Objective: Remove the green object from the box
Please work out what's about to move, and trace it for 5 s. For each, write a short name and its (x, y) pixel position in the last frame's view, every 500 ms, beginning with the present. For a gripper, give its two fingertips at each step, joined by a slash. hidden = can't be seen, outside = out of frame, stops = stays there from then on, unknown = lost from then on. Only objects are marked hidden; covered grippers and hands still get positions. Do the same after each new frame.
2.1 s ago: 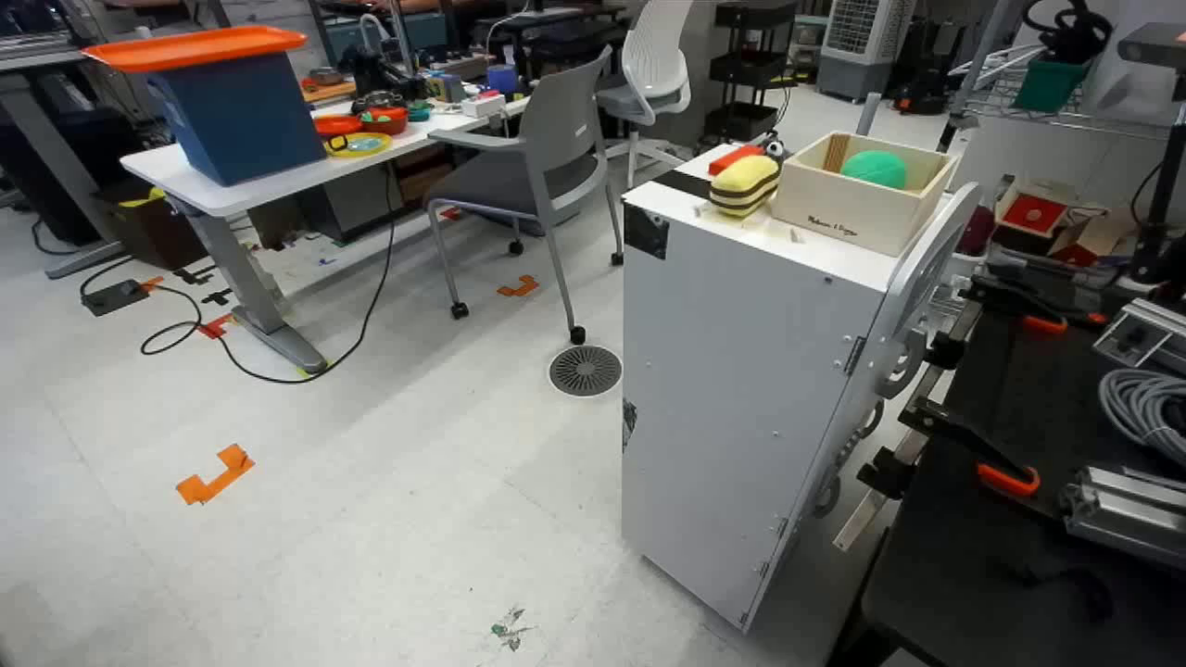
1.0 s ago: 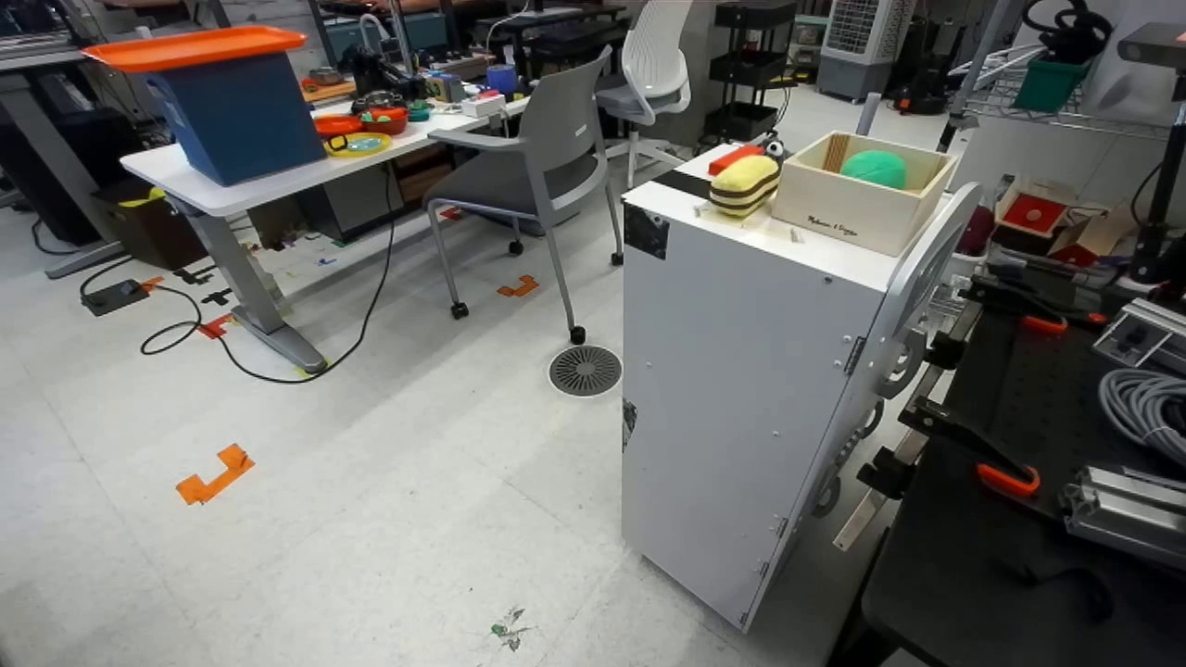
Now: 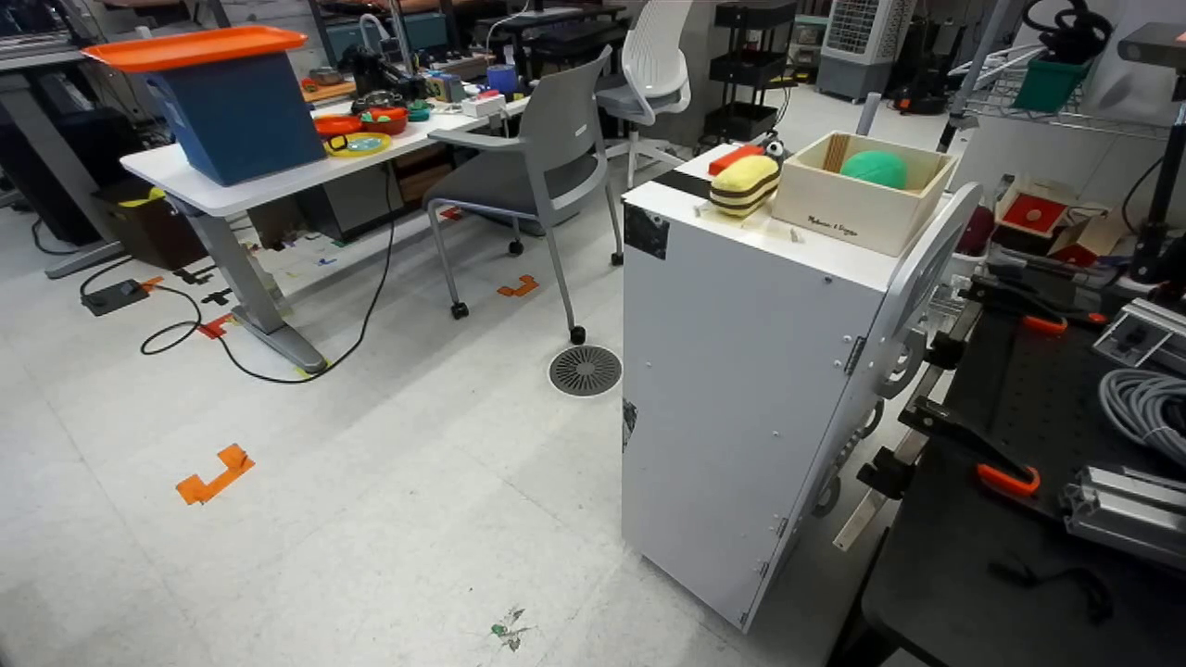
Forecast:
gripper: outside outside outside outside outside outside outside outside/(945, 7) (933, 4)/(921, 24) (938, 31)/(926, 50) (944, 36)/(931, 55)

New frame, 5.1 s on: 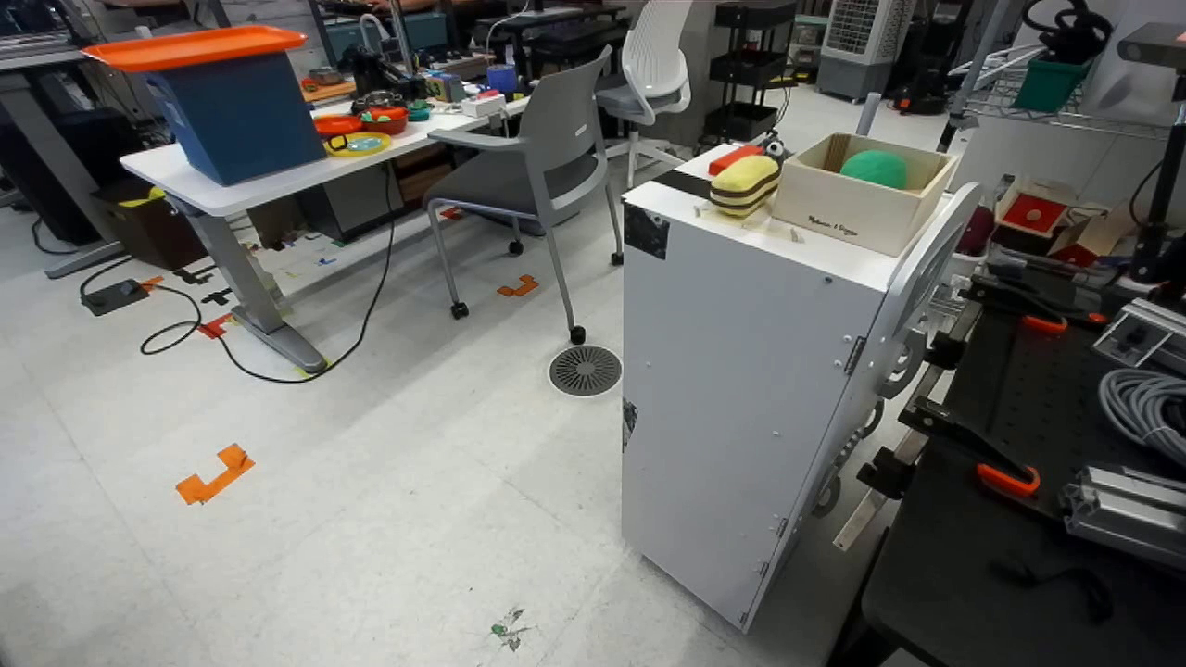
gripper: (945, 38)/(932, 57) (939, 56)/(926, 75) (906, 89)/(894, 113) (893, 112)/(882, 139) (896, 129)/(888, 158) (912, 133)/(904, 161) (910, 125)/(901, 152) (911, 126)/(902, 154) (899, 123)/(889, 151) (892, 130)/(882, 158) (890, 147)/(881, 177)

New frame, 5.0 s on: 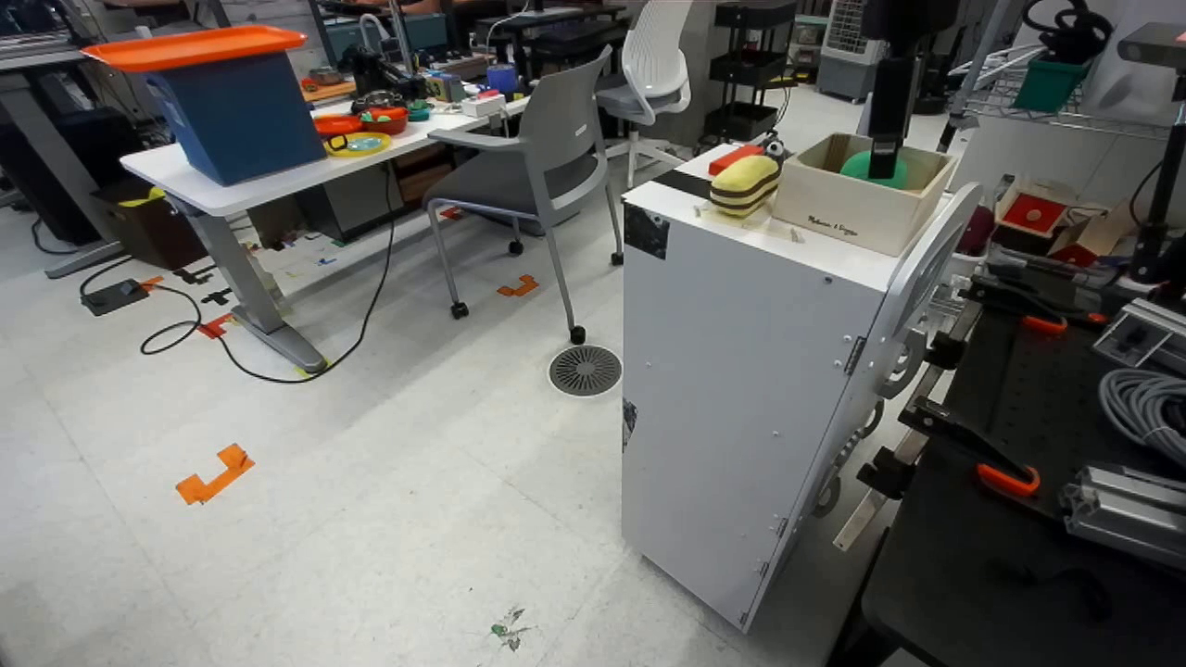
green plush ball: (873, 180) (875, 180) (875, 180) (871, 183) (867, 178) (864, 128) (859, 85) (837, 85) (817, 86) (819, 91) (833, 106)
gripper: (890, 147)/(881, 177) (889, 155)/(880, 184) (887, 160)/(878, 188) (880, 172)/(876, 184) (875, 172)/(873, 178) (869, 141)/(867, 146) (870, 72)/(867, 77) (861, 57)/(857, 62) (825, 85)/(821, 90) (828, 85)/(823, 89) (844, 103)/(838, 107)

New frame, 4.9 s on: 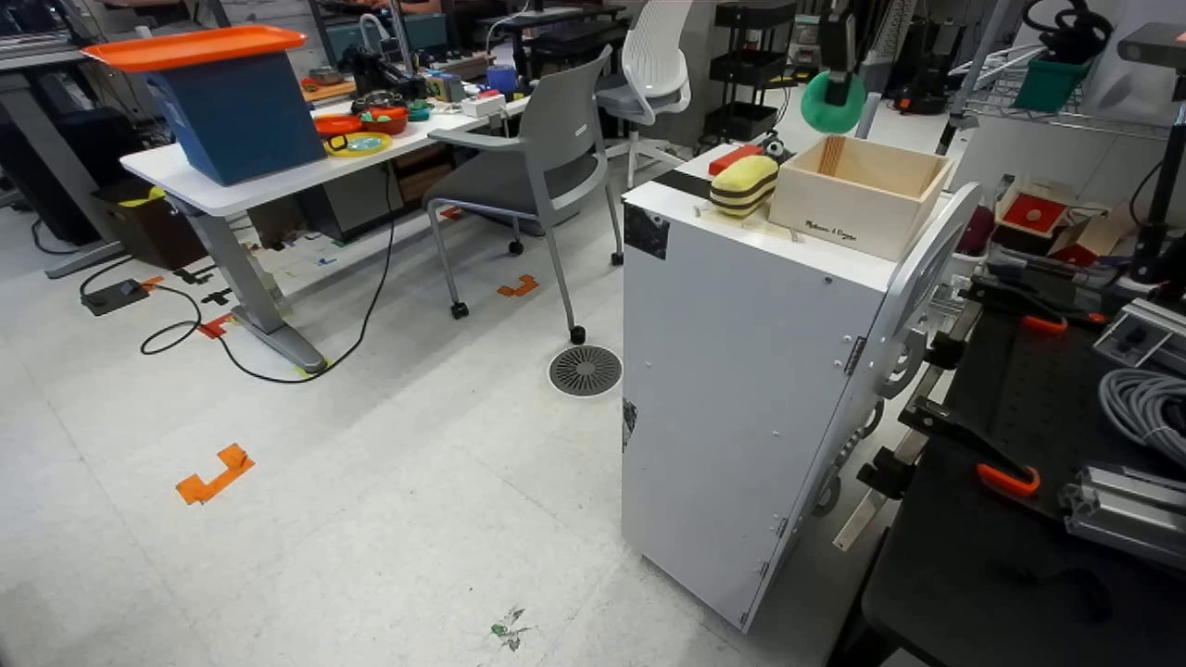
green plush ball: (832, 102) (839, 131) (840, 146) (838, 155) stops
gripper: (842, 97)/(836, 102) (851, 133)/(846, 138) (861, 126)/(843, 144) (867, 113)/(839, 141) (863, 104)/(837, 132) (869, 90)/(844, 119) (898, 61)/(875, 90) (919, 44)/(899, 72) stops

